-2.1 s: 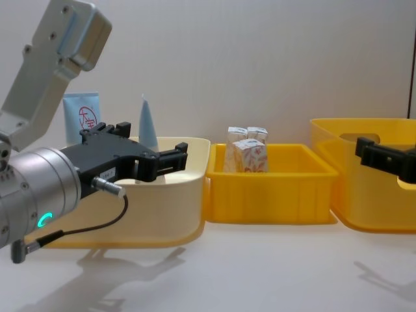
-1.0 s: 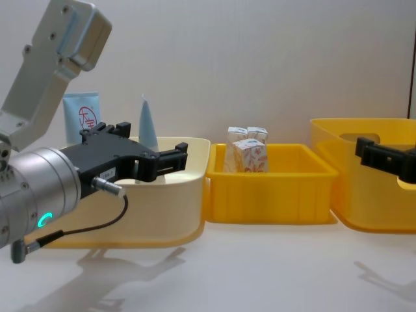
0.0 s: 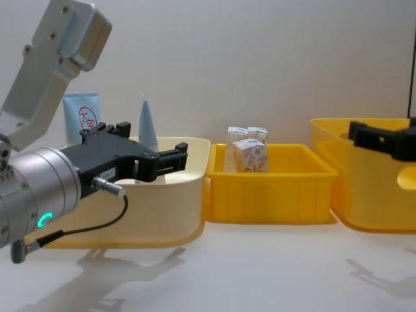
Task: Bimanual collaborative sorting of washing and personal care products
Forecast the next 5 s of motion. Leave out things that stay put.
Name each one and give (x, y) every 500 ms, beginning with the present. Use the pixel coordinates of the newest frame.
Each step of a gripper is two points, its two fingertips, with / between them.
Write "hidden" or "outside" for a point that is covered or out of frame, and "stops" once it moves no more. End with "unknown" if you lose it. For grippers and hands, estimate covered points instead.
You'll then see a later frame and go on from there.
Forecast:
red floral tissue pack: (250, 174) (250, 174) (250, 174) (250, 174) (250, 174) (250, 174) (250, 174) (250, 174) (254, 174) (254, 173) (289, 129)
right gripper: (352, 131)/(413, 127) (313, 110)/(360, 104) (276, 100)/(310, 93) (249, 114)/(277, 105) (238, 132)/(263, 120) (232, 144)/(256, 132) (230, 153)/(258, 141) (228, 162)/(259, 150) (234, 159)/(258, 151) (238, 158)/(257, 152) (274, 114)/(293, 110)

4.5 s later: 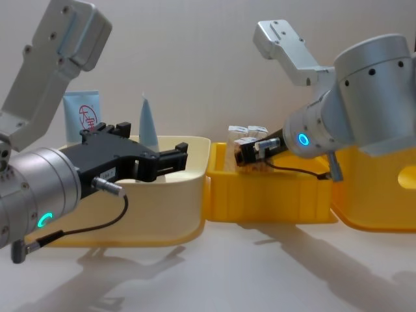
red floral tissue pack: (254, 173) (289, 129) (324, 85) (359, 42) (390, 73) (381, 124) (368, 167) stops
left gripper: (125, 130)/(183, 154) (125, 130)/(183, 154) (125, 130)/(183, 154) (125, 130)/(183, 154) (125, 130)/(183, 154) (125, 130)/(183, 154) (125, 130)/(183, 154) (128, 124)/(185, 148) (135, 111)/(190, 135) (130, 112)/(183, 131) (125, 114)/(176, 127)
right gripper: (238, 158)/(257, 152) (274, 114)/(293, 110) (309, 71)/(328, 68) (345, 27)/(364, 25) (377, 58)/(397, 57) (366, 87)/(394, 87) (350, 101)/(392, 99) (345, 104)/(391, 101) stops

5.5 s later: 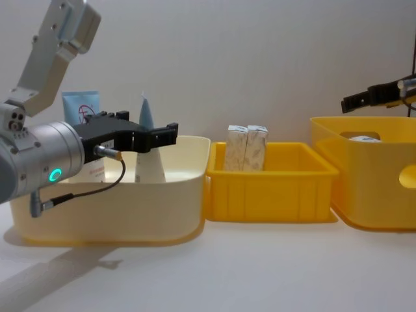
blue and white cream tube: (150, 157) (150, 157) (150, 157) (149, 156) (146, 155) (145, 155) (145, 155) (142, 142) (148, 87) (160, 30) (176, 0)
left gripper: (124, 119)/(174, 133) (125, 124)/(173, 139) (128, 125)/(173, 141) (135, 128)/(168, 140) (147, 132)/(161, 137) (150, 132)/(159, 136) (150, 132)/(159, 136) (148, 118)/(158, 122) (152, 62)/(162, 65) (160, 8)/(170, 11) outside
right gripper: (344, 105)/(390, 102) (344, 105)/(390, 102) (344, 105)/(390, 102) (344, 105)/(390, 102) (344, 105)/(390, 102) (344, 105)/(390, 102) (344, 105)/(390, 102) (344, 105)/(390, 102) (343, 105)/(389, 101) (337, 98)/(382, 92) (317, 76)/(357, 68)

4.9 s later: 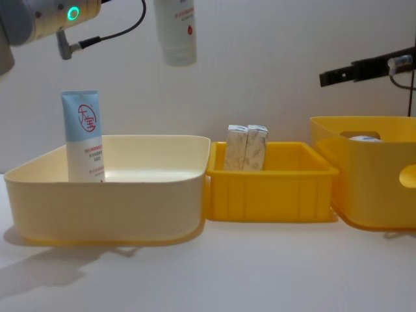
blue and white cream tube: (174, 0) (185, 0) (197, 0) (204, 0) (209, 0) (214, 0) (225, 0) (232, 0) stops
right gripper: (322, 79)/(363, 72) (297, 61)/(335, 54) (271, 48)/(306, 41) (244, 49)/(278, 39) (222, 47)/(255, 36) (220, 29)/(253, 22) (212, 20)/(243, 15) (204, 8)/(234, 5) (203, 3)/(227, 2) (204, 2)/(222, 1) (205, 1)/(221, 1)

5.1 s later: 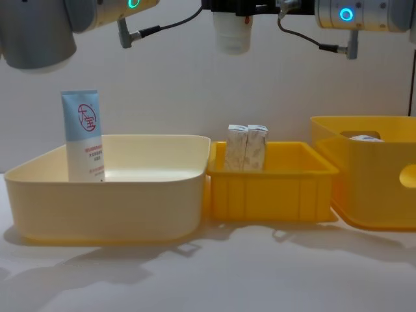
blue and white cream tube: (232, 0) (232, 0) (238, 0) (253, 0) (304, 0) (343, 2) (383, 3) (397, 24) (394, 59) (396, 78) (388, 113)
right gripper: (205, 1)/(220, 1) (205, 1)/(220, 1) (211, 1)/(227, 0) (228, 1)/(244, 0) (283, 2)/(301, 2) (322, 10)/(341, 10) (360, 18)/(381, 18) (375, 42)/(397, 44) (373, 79)/(396, 80) (375, 92)/(400, 94) (373, 92)/(409, 97)

